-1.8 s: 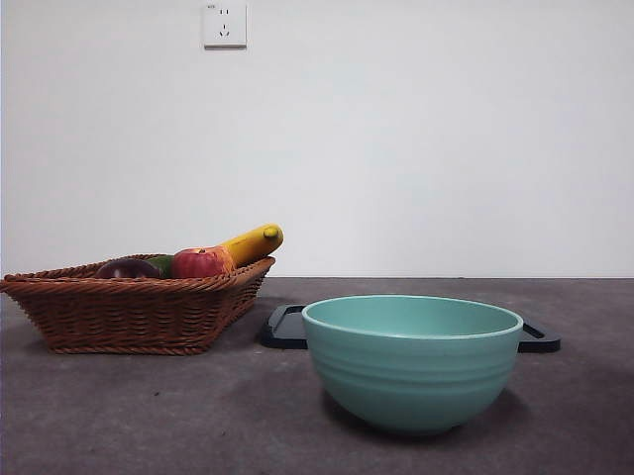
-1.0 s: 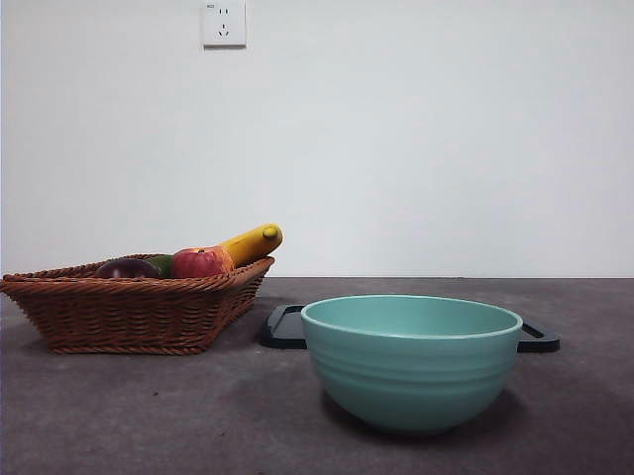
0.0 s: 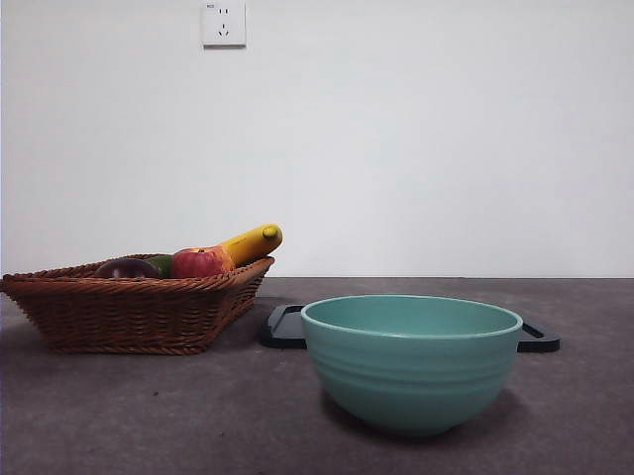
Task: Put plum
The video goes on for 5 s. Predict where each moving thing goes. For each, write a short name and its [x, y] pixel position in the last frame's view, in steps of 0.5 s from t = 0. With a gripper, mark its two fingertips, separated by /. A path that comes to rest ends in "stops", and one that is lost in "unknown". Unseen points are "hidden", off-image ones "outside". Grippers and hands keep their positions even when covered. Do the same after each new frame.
dark purple plum: [128, 287] [128, 287] [128, 287] [128, 287] [128, 287] [128, 287] [128, 287] [129, 259] [200, 146] [327, 171] [391, 286]
left gripper: outside outside outside outside [91, 181]/[160, 164] [99, 242]/[163, 236] [106, 290]/[161, 290] [109, 261]/[158, 271] [175, 153]/[231, 150] [298, 179]/[364, 171] [363, 291]/[428, 296]
right gripper: outside [611, 25]/[622, 35] outside outside outside [629, 61]/[632, 104] stops

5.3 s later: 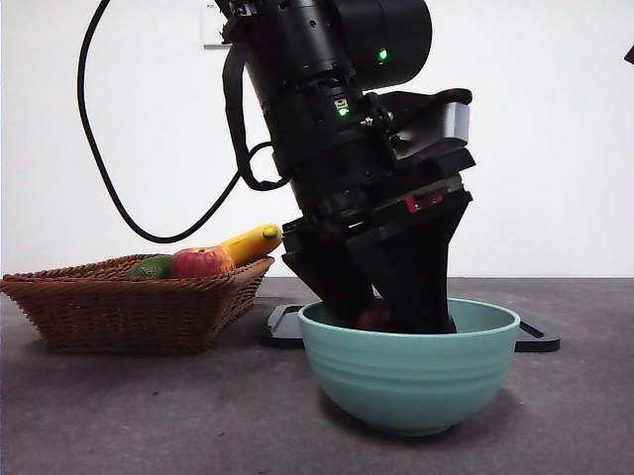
dark purple plum: [404, 341] [406, 346] [410, 346] [410, 346] [410, 346] [410, 346] [410, 346] [410, 343] [410, 336] [409, 236] [403, 265]
teal ribbed bowl: [409, 363] [407, 362] [410, 364] [410, 364] [410, 364] [410, 364] [410, 364] [410, 361] [411, 353] [405, 248] [401, 276]
left gripper: [376, 346]/[438, 358] [321, 231]/[388, 224] [255, 79]/[315, 43] [119, 43]/[170, 8] [47, 96]/[94, 21] stops
right gripper: [627, 60]/[632, 104] [627, 60]/[632, 104] [627, 60]/[632, 104] [627, 60]/[632, 104] [627, 60]/[632, 104] [567, 107]/[605, 155] [476, 234]/[543, 268] [463, 315]/[506, 322] [469, 322]/[490, 323] [455, 227]/[468, 230] [445, 257]/[456, 259]

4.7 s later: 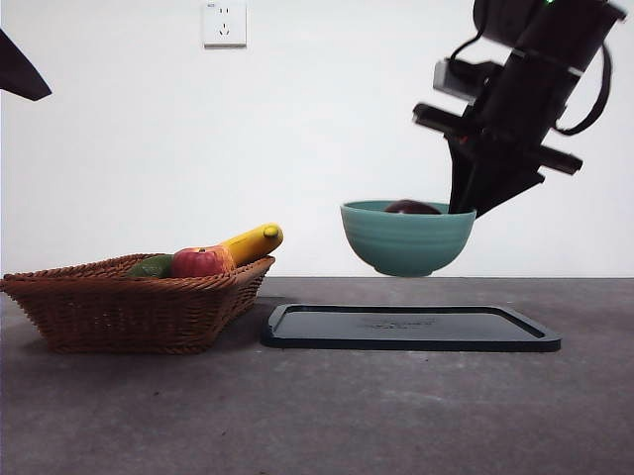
dark purple plum: [412, 227] [398, 288] stops
teal ribbed bowl: [408, 237] [397, 299] stops
left gripper: [46, 97]/[94, 22] [46, 97]/[94, 22] [46, 97]/[94, 22] [47, 96]/[94, 22] [48, 96]/[94, 22] [48, 96]/[94, 22] [135, 64]/[180, 5] [273, 94]/[326, 47] [353, 202]/[408, 181] [367, 252]/[422, 244] [376, 286]/[427, 287]
right gripper: [453, 218]/[464, 220] [441, 280]/[452, 282] [434, 226]/[469, 234] [499, 123]/[536, 146] [543, 64]/[580, 98] [549, 70]/[584, 107] [549, 70]/[584, 107] [549, 70]/[584, 107] [549, 70]/[584, 107] [552, 72]/[588, 109] [554, 73]/[589, 110]

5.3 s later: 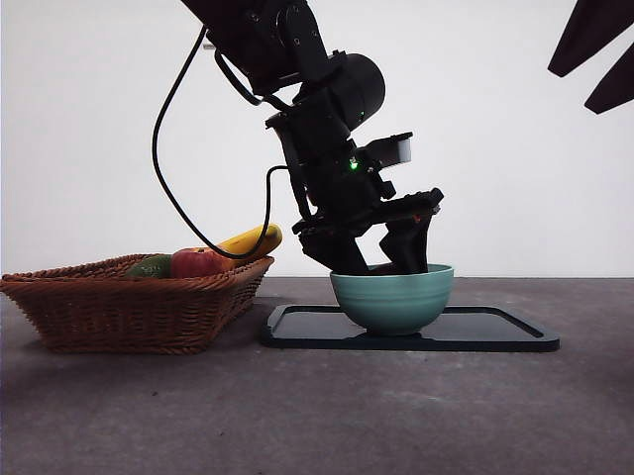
dark purple plum: [394, 288] [397, 263] [306, 54] [147, 16] [126, 183] [124, 264] [126, 287] stops
left gripper: [376, 290]/[421, 292] [379, 260]/[425, 266] [284, 58]/[332, 46] [122, 11]/[175, 6] [103, 176]/[157, 182] [107, 259]/[155, 264] [105, 287]/[159, 289] [100, 229]/[158, 225] [85, 130]/[137, 89] [56, 86]/[97, 9] [44, 84]/[79, 0]
right gripper: [554, 73]/[589, 110] [554, 73]/[589, 110] [554, 73]/[589, 110] [551, 71]/[587, 108] [549, 70]/[584, 107] [549, 70]/[584, 107] [549, 70]/[584, 107] [549, 70]/[584, 107] [544, 66]/[579, 103] [540, 63]/[576, 100] [536, 64]/[576, 99]

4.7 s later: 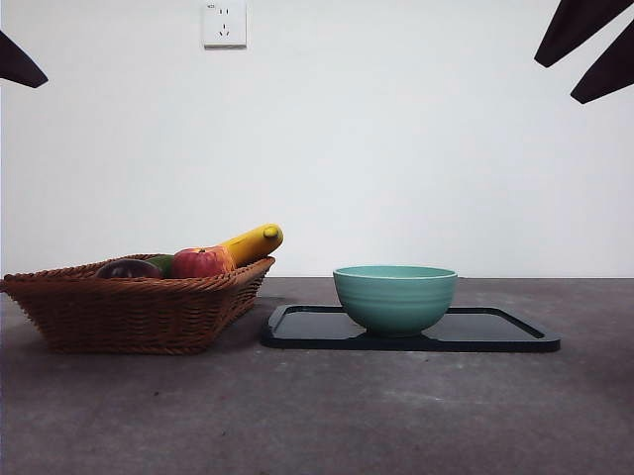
teal ribbed bowl: [395, 300] [395, 300] [395, 300] [395, 300] [396, 299] [402, 216] [424, 164] [446, 249] [430, 334] [419, 361] [418, 365]
right gripper: [540, 63]/[576, 100] [532, 66]/[574, 99] [466, 148]/[511, 169] [431, 239]/[476, 252] [437, 278]/[458, 283] [450, 199]/[460, 203] [477, 138]/[491, 143] [499, 213]/[516, 217] [483, 297]/[499, 301] [465, 323]/[505, 324] [452, 189]/[499, 204]

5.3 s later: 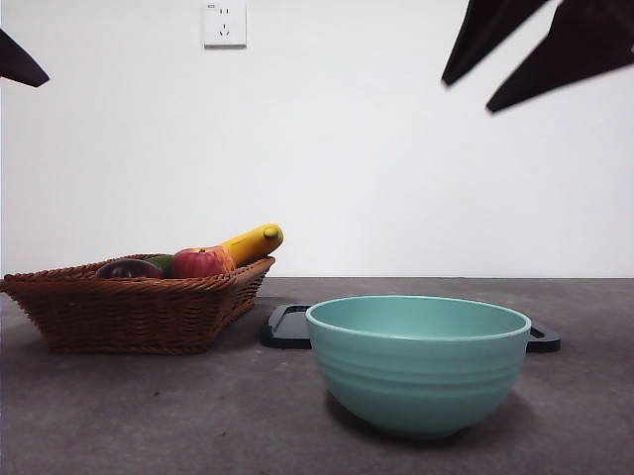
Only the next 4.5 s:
left gripper: [45, 83]/[79, 0] [45, 83]/[79, 0] [45, 83]/[79, 0] [49, 68]/[74, 4] [58, 42]/[67, 30] [61, 40]/[70, 28] [71, 33]/[79, 21] outside outside outside
right gripper: [446, 83]/[490, 110] [520, 5]/[558, 59] [525, 0]/[563, 55] [532, 3]/[559, 48] [538, 20]/[548, 31] stops

